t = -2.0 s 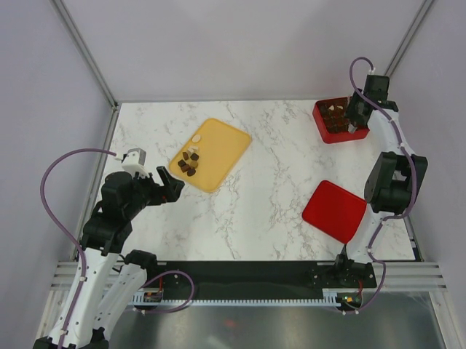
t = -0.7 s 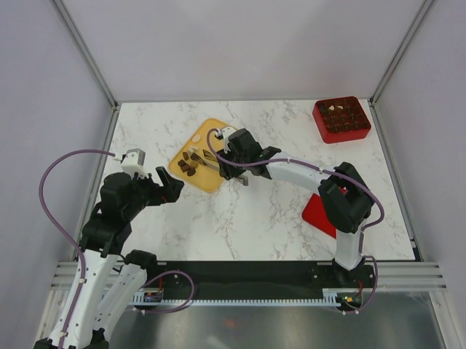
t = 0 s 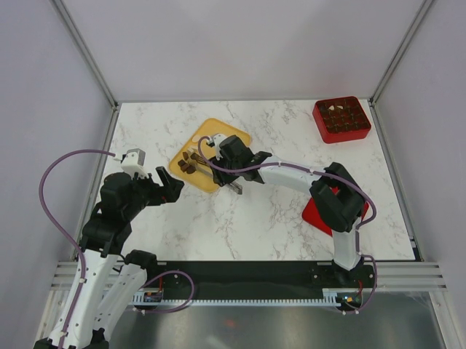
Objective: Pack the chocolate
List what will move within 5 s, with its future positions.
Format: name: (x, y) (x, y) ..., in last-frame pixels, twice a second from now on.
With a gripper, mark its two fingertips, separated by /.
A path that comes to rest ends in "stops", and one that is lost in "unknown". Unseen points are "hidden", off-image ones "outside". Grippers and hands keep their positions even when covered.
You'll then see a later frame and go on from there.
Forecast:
metal tongs: (216, 175) (215, 172) (216, 175) (252, 148) (317, 124) (347, 121) (349, 120) (348, 120) (336, 115) (259, 144) (223, 164)
caramel chocolate: (193, 163) (194, 163) (196, 162) (236, 130) hidden hidden hidden hidden hidden (343, 114) (343, 114)
robot's right gripper: (215, 181)/(222, 176) (214, 177)/(222, 172) (215, 180)/(221, 176) (233, 161)/(239, 158) (327, 124)/(334, 125) (345, 126)/(352, 128) (345, 121)/(353, 123) (343, 125)/(352, 127) (339, 119)/(349, 121) (257, 145)/(266, 143) (222, 168)/(231, 162)

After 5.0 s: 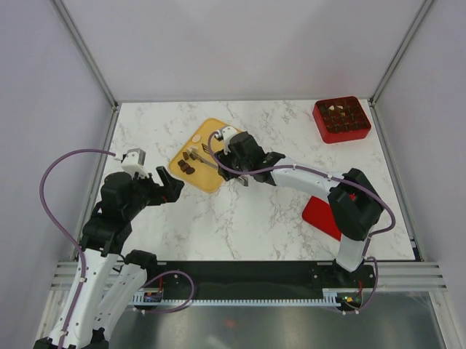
metal tongs: (221, 166) (218, 169) (221, 166) (248, 148) (276, 131) (305, 127) (335, 123) (340, 122) (336, 119) (286, 133) (227, 151)
dark square chocolate: (194, 156) (194, 156) (200, 152) (232, 130) (264, 109) (297, 109) (331, 109) hidden hidden hidden (337, 113)
robot's right gripper: (220, 172)/(229, 165) (217, 176)/(225, 169) (214, 175)/(220, 170) (223, 173)/(228, 169) (275, 134)/(282, 133) (340, 122)/(347, 124) (339, 124)/(346, 126) (335, 125)/(344, 127) (333, 123)/(342, 125) (262, 131)/(271, 129) (224, 159)/(231, 154)

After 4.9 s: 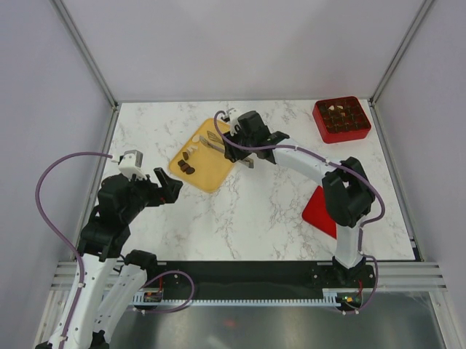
metal tongs: (227, 151) (221, 156) (218, 160) (224, 162) (259, 143) (317, 132) (336, 126) (334, 126) (333, 126) (301, 126) (255, 136)
white chocolate piece: (194, 148) (194, 148) (196, 149) (202, 150) (240, 125) (310, 114) (331, 110) (328, 113) (325, 115) hidden hidden
robot's right gripper: (227, 156)/(234, 151) (222, 164)/(229, 158) (218, 164)/(223, 160) (224, 167)/(228, 163) (265, 142)/(270, 140) (327, 133)/(332, 134) (334, 129)/(340, 130) (331, 128)/(337, 130) (329, 128)/(336, 130) (304, 124)/(312, 125) (248, 144)/(257, 142)

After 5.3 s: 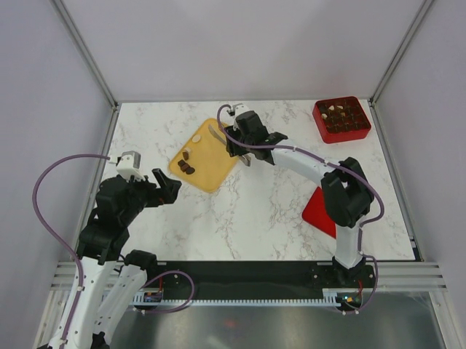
metal tongs: (230, 145) (212, 153) (212, 153) (213, 154) (232, 149) (263, 142) (332, 127) (355, 123) (358, 125) stops
round white chocolate: (196, 138) (196, 138) (196, 138) (196, 138) (216, 132) (249, 123) (316, 111) hidden hidden hidden hidden
robot's right gripper: (228, 148)/(238, 145) (211, 158)/(220, 152) (210, 159)/(219, 153) (212, 158)/(220, 153) (216, 160)/(222, 156) (259, 145)/(266, 143) (334, 132)/(341, 134) (352, 127)/(358, 129) (355, 127)/(361, 130) (355, 128)/(362, 131) (355, 130)/(363, 133)

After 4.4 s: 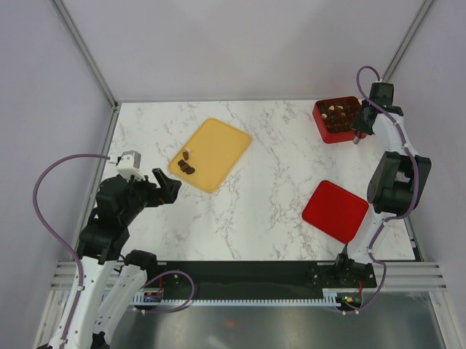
metal tongs: (359, 126) (359, 126) (359, 125) (346, 121) (272, 133) (223, 150) (212, 157) (208, 159) (206, 160) (205, 161) (208, 159)
robot's right gripper: (355, 128)/(362, 131) (355, 129)/(363, 133) (353, 130)/(362, 134) (347, 121)/(356, 125) (265, 139)/(274, 138) (217, 156)/(225, 152) (208, 161)/(215, 158) (206, 164)/(213, 161) (203, 165)/(211, 162) stops

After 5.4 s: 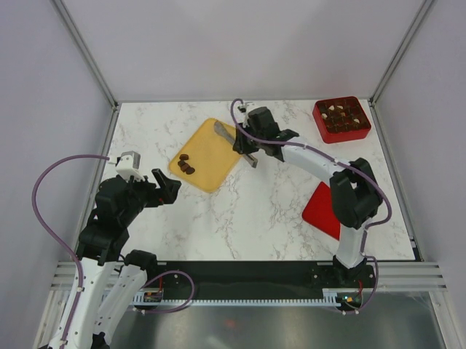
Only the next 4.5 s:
metal tongs: (236, 144) (324, 116) (354, 129) (353, 129) (351, 126) (319, 126) (247, 146) (211, 165) (207, 165) (206, 166)
white chocolate piece: (219, 127) (321, 95) (352, 115) (352, 117) hidden hidden (347, 122) stops
robot's right gripper: (235, 148)/(240, 146) (328, 118)/(333, 119) (350, 132)/(355, 135) (352, 130)/(357, 132) (349, 129)/(358, 133) (319, 118)/(329, 121) (236, 155)/(245, 152) (208, 171)/(215, 166) stops

